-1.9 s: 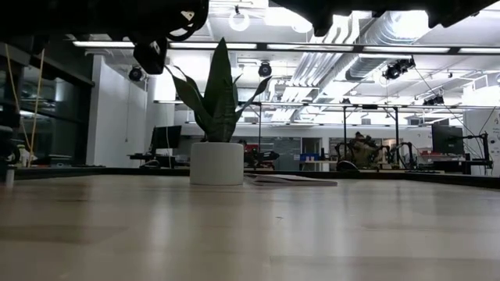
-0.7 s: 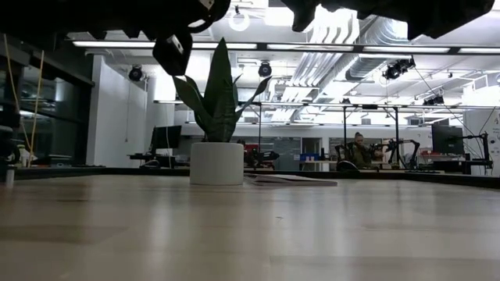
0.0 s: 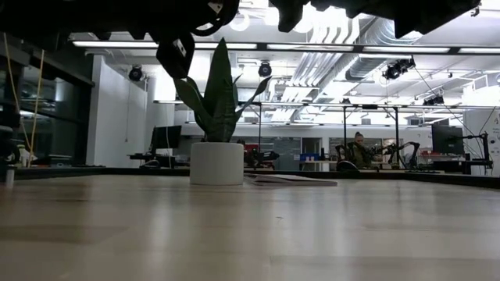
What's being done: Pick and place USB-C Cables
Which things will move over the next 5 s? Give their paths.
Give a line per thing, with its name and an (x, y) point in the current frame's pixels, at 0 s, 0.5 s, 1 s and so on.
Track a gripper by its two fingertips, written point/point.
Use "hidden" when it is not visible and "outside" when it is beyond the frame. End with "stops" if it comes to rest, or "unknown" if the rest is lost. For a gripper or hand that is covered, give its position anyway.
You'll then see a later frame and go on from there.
coiled black USB-C cable with red strap: (216, 8) (215, 12) (212, 16) (273, 55) (316, 35) (315, 30) (314, 25) (334, 20) (367, 15) (430, 19) hidden
robot's left gripper: (233, 4)/(232, 2) (232, 8)/(232, 6) (233, 16)/(231, 5) (203, 34)/(199, 14) (159, 55)/(161, 48) (189, 37)/(186, 25) (190, 44)/(189, 33) stops
robot's right gripper: outside outside outside (291, 3)/(291, 4) (342, 2)/(342, 3) outside outside outside outside outside outside

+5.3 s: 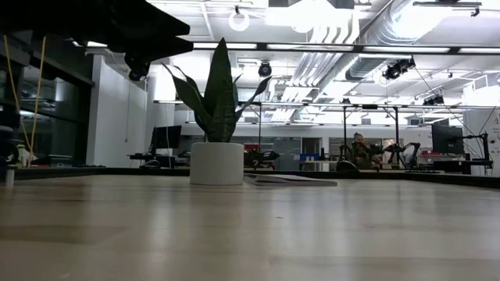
robot's right gripper: outside outside outside outside outside outside (413, 16)/(400, 27) (371, 62)/(367, 58) (364, 75)/(362, 78) outside/(333, 2) outside/(333, 11)

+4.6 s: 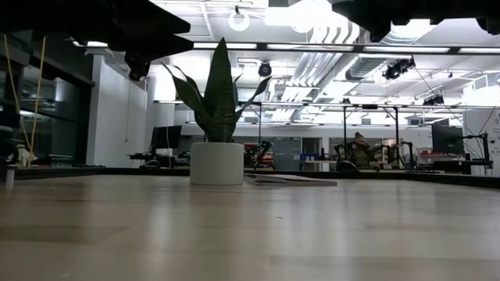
robot's left gripper: (190, 43)/(189, 31) (190, 43)/(189, 31) (190, 43)/(189, 31) (190, 43)/(189, 31) (174, 27)/(170, 13) (139, 24)/(135, 12) (136, 45)/(131, 37) (121, 52)/(121, 52) (124, 56)/(124, 56) stops
robot's right gripper: outside/(333, 7) outside/(333, 11) outside/(333, 11) outside/(333, 11) outside/(333, 11) outside/(333, 11) outside/(333, 11) (339, 1)/(333, 18) (339, 2)/(333, 19) (330, 38)/(330, 39) (354, 43)/(354, 43)

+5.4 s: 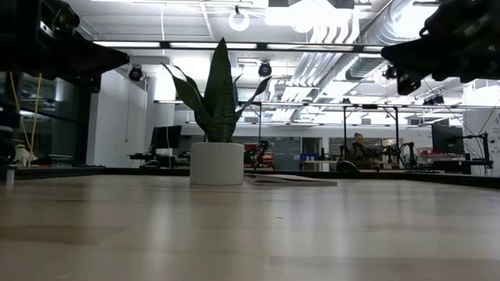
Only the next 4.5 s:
robot's right gripper: (380, 53)/(380, 53) (390, 65)/(390, 65) (392, 77)/(392, 77) stops

